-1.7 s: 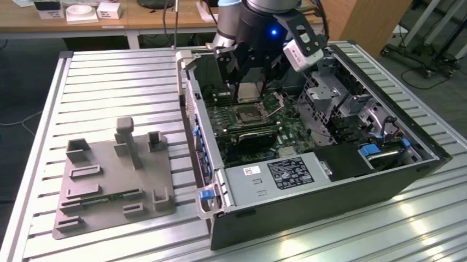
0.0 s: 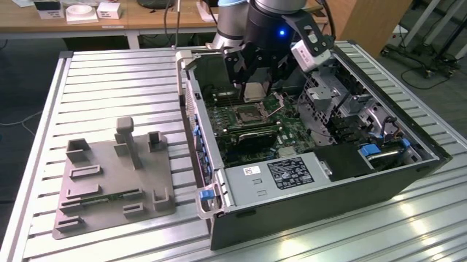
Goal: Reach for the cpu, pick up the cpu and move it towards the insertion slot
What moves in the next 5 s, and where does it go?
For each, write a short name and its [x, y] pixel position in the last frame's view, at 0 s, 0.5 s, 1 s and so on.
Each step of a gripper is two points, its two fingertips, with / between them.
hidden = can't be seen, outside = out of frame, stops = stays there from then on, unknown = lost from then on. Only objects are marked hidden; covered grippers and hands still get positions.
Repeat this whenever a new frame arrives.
silver square CPU: [254, 92] [256, 91] [259, 90] [261, 88] [262, 85] [263, 82] [264, 80] [265, 78] [264, 75] [264, 73] [264, 71]
gripper: [277, 123]/[257, 125] [279, 123]/[258, 125] [281, 122]/[261, 124] [283, 119]/[263, 122] [283, 116]/[264, 118] [286, 114]/[266, 116] [286, 111]/[267, 113] [286, 108]/[267, 110] [285, 106]/[266, 107] [285, 103]/[266, 105] [285, 101]/[266, 103]

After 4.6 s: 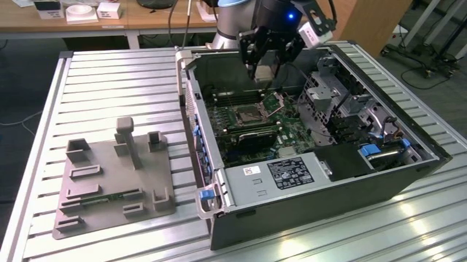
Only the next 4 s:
silver square CPU: [264, 73] [264, 71] [264, 69] [263, 67] [261, 65] stops
gripper: [285, 103]/[266, 104] [285, 100]/[267, 102] [285, 98]/[267, 100] [284, 96]/[266, 98] [282, 94]/[265, 96] stops

